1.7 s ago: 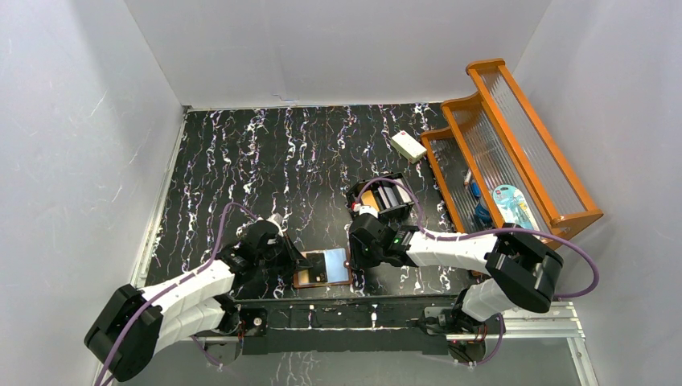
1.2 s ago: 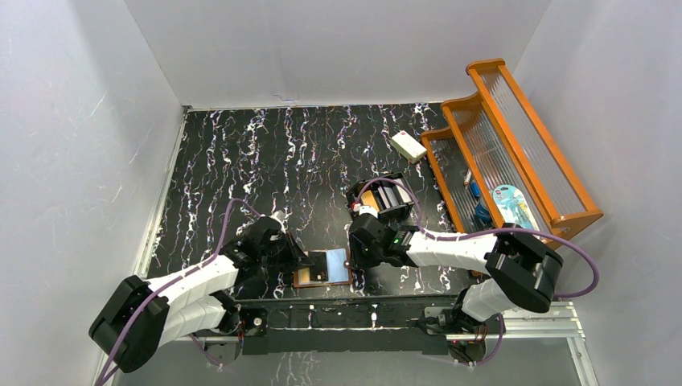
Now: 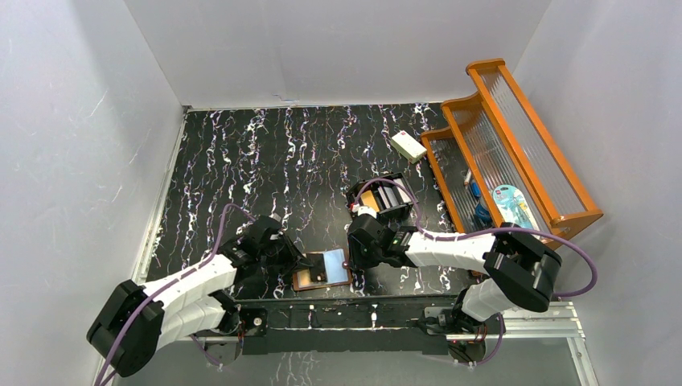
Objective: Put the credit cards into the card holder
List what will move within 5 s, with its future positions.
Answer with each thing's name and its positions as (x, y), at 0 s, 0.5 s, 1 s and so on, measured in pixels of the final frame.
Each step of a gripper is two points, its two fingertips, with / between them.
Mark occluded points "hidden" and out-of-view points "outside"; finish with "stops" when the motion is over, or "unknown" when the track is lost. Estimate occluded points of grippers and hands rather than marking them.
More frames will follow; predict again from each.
robot's left gripper: (310, 264)/(311, 264) (314, 264)/(315, 264) (316, 266)/(317, 265) (306, 260)/(317, 253) (301, 258)/(315, 251) (306, 258)/(319, 250) (307, 259)/(320, 251) (303, 259)/(318, 252) (312, 260)/(326, 253) stops
robot's right gripper: (349, 264)/(355, 263) (349, 264)/(355, 263) (349, 264)/(355, 263) (346, 265)/(351, 264) (342, 263)/(346, 263) (340, 263)/(345, 263) (338, 263)/(343, 263) (338, 264)/(343, 263) (336, 268)/(341, 267) (336, 268)/(341, 267) (337, 260)/(346, 259)

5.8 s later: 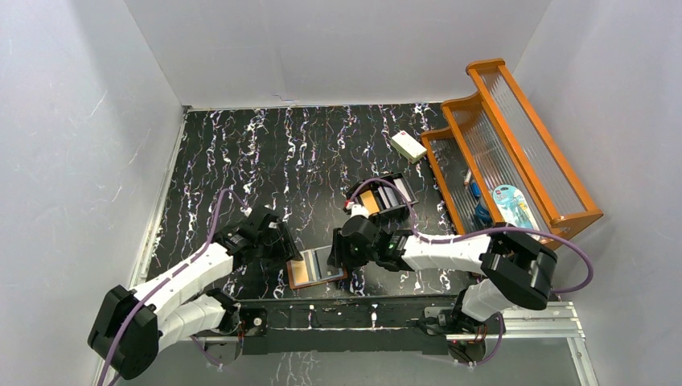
robot's left gripper: (286, 265)/(301, 258) (287, 271)/(299, 265) (291, 270)/(301, 265) (295, 269)/(302, 265) (297, 268)/(301, 266) stops
robot's right gripper: (328, 261)/(341, 260) (326, 262)/(338, 261) (328, 262)/(341, 261) (330, 261)/(343, 260) (332, 259)/(345, 258) (321, 262)/(335, 261) (323, 256)/(337, 255) (340, 261)/(354, 260) (340, 260)/(354, 259) (339, 258)/(354, 257) (335, 260)/(349, 258)

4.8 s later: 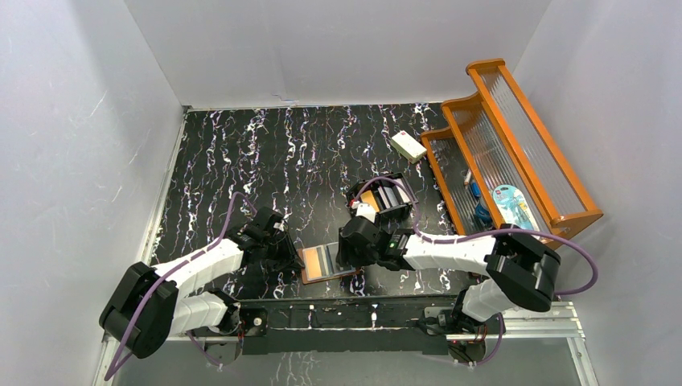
robot's left gripper: (301, 267)/(304, 265) (301, 267)/(304, 265) (299, 267)/(302, 265) (289, 242)/(297, 238) (288, 240)/(300, 236) (287, 242)/(299, 240) (287, 241)/(298, 240) (287, 241)/(298, 240) (287, 241)/(298, 240) (290, 243)/(298, 242) (306, 254)/(307, 254)
robot's right gripper: (337, 259)/(352, 257) (333, 261)/(346, 260) (319, 262)/(330, 261) (305, 256)/(318, 253) (358, 203)/(374, 199) (388, 189)/(400, 183) (397, 193)/(406, 188) (401, 191)/(404, 189) (401, 185)/(401, 185) (387, 183)/(387, 183) (363, 214)/(363, 214)

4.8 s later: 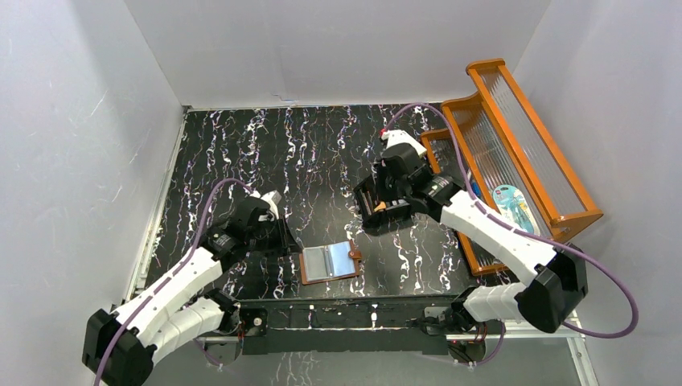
black credit card: (374, 194) (347, 229) (334, 254) (333, 256) (332, 258) (330, 260) (329, 259) (327, 259) (323, 263) (320, 265) (315, 267)
robot's left gripper: (298, 250)/(301, 250) (308, 258)/(309, 257) (305, 265)/(307, 264) stops
robot's right gripper: (376, 189)/(376, 189) (352, 228)/(352, 228) (339, 251)/(339, 251) (338, 252)/(338, 252) (337, 255)/(337, 255) (335, 257)/(335, 257) (335, 256)/(335, 256) (336, 252)/(336, 252) (330, 259)/(333, 259) (326, 260)/(333, 260) (321, 265)/(325, 265)

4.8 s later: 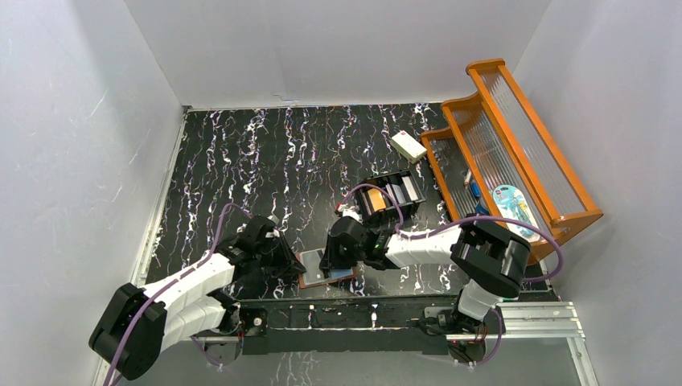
black credit card: hidden hidden hidden hidden hidden hidden hidden hidden hidden (378, 168) (357, 198)
robot's left gripper: (303, 270)/(305, 269) (304, 271)/(305, 270) (297, 265)/(304, 261) (290, 245)/(307, 241) (287, 241)/(304, 241) (286, 242)/(303, 241) (286, 241)/(303, 241) (285, 241)/(303, 241) (285, 242)/(302, 241) (292, 248)/(307, 245) (305, 239)/(315, 233)
robot's right gripper: (320, 265)/(325, 265) (321, 266)/(324, 266) (325, 256)/(335, 254) (366, 198)/(378, 196) (393, 184)/(404, 180) (401, 188)/(409, 183) (408, 189)/(414, 185) (410, 186)/(413, 185) (405, 183)/(405, 183) (388, 178)/(388, 178) (355, 204)/(355, 204)

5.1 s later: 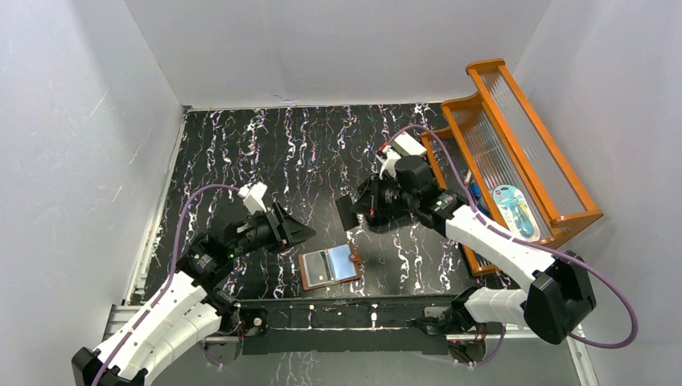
black credit card: (346, 212) (334, 220) (321, 229) (321, 233) (321, 237) (320, 241) (320, 245) (320, 249) (320, 253) (320, 257) (320, 260)
robot's left gripper: (306, 237)/(315, 231) (315, 222)/(322, 217) (318, 219)/(319, 219) (316, 228)/(317, 228) (319, 246)/(319, 245) (319, 255)/(320, 254) (321, 256)/(321, 256) (321, 259)/(322, 258) (321, 257)/(321, 256) (322, 258)/(323, 257) (320, 252)/(321, 252)
robot's right gripper: (352, 207)/(352, 207) (330, 220)/(330, 220) (327, 224)/(327, 224) (335, 228)/(335, 228) (347, 240)/(352, 241) (347, 254)/(357, 253) stops

